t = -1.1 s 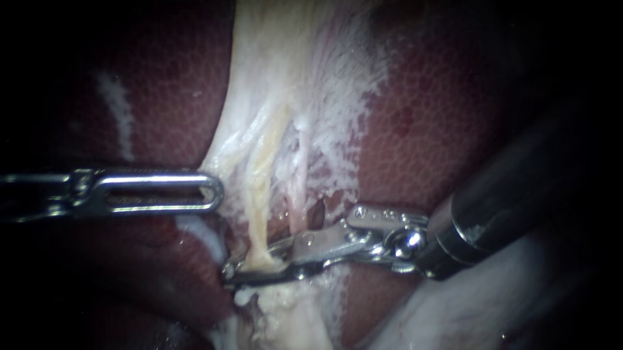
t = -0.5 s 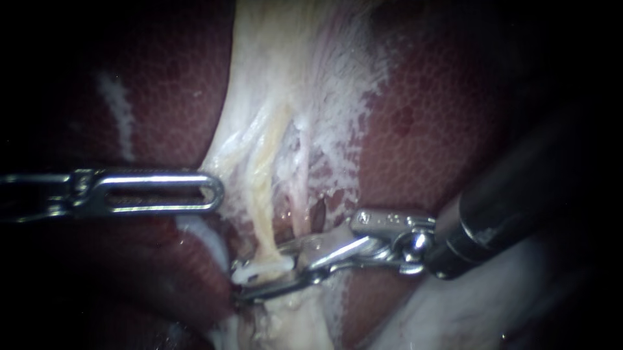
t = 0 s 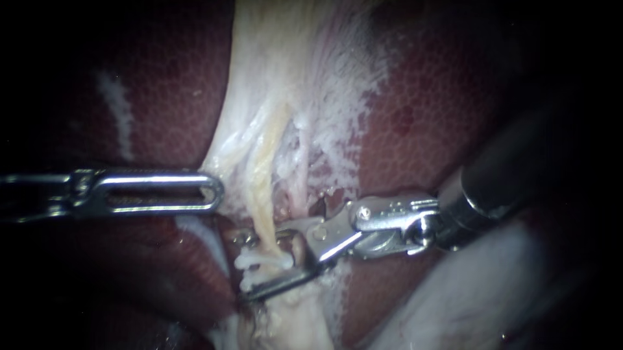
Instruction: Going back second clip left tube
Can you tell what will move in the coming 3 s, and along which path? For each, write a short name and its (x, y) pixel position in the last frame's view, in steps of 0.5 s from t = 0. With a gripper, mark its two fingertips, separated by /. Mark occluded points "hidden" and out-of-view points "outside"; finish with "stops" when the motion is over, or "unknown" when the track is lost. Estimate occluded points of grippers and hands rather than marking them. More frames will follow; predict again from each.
white surgical clip: (264, 260) (266, 260) (268, 261) (271, 261) (274, 261) (277, 260) (282, 260)
yellowish tube (cystic duct): (261, 185) (263, 185) (265, 185) (269, 185) (275, 185) (282, 185) (292, 185)
left gripper: (223, 189)/(221, 197) (224, 188)/(222, 197) (225, 188)/(223, 197) (229, 188)/(227, 196) (237, 188)/(235, 196) (251, 188)/(249, 197) (275, 190)/(274, 198)
right gripper: (232, 236)/(245, 297) (282, 220)/(294, 284) (331, 205)/(342, 271) (357, 189)/(366, 258) (367, 172)/(375, 243) (373, 163)/(380, 235) (375, 165)/(382, 236)

